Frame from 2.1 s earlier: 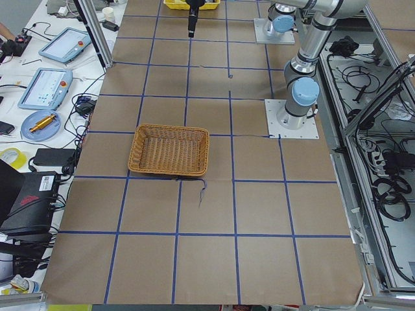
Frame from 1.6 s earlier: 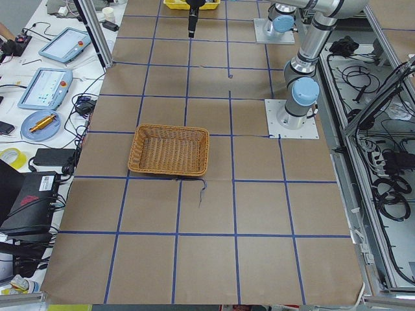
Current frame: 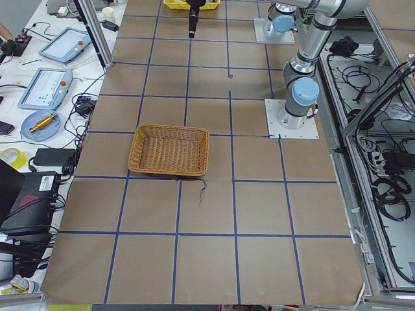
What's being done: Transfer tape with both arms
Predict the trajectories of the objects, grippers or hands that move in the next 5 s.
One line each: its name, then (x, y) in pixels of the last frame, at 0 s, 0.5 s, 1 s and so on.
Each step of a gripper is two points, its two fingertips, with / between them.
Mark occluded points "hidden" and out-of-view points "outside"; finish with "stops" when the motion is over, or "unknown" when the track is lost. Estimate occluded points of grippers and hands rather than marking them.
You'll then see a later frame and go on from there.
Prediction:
robot's right gripper: outside outside outside outside outside outside outside (191, 3)/outside outside outside (174, 4)/(174, 2)

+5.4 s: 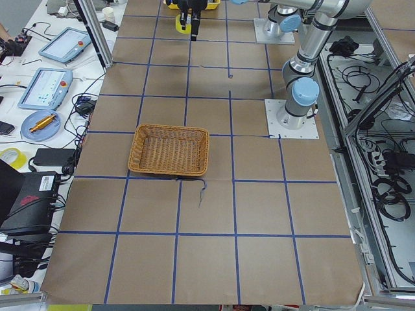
yellow tape roll: (184, 24) (204, 51) (208, 59) (210, 63) (211, 65) (211, 65) (211, 66) (203, 69) (195, 73) (186, 86) (175, 129)
robot's left gripper: (193, 42)/(194, 28) (193, 42)/(194, 28) (193, 42)/(194, 28) (193, 44)/(194, 30) (201, 53)/(196, 41) (214, 64)/(208, 55) (218, 72)/(211, 64) (214, 71)/(212, 67) (202, 70)/(201, 67) (183, 95)/(184, 91) (169, 140)/(171, 137)
robot's right gripper: (185, 32)/(186, 30) (204, 58)/(204, 56) (210, 69)/(211, 66) (200, 61)/(203, 52) (192, 22)/(194, 14) (202, 8)/outside (200, 3)/outside outside outside stops

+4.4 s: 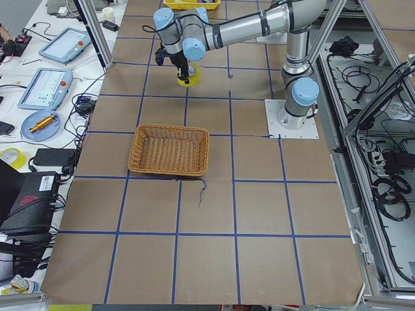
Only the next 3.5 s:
yellow tape roll: (189, 75) (177, 122) (175, 138) (174, 149) stops
robot's left gripper: (188, 84)/(188, 82) (171, 130)/(173, 127) (171, 157)/(173, 154) (172, 145)/(178, 131) (187, 84)/(190, 71) (202, 52)/(203, 40) (198, 48)/(198, 35) (197, 48)/(196, 35)

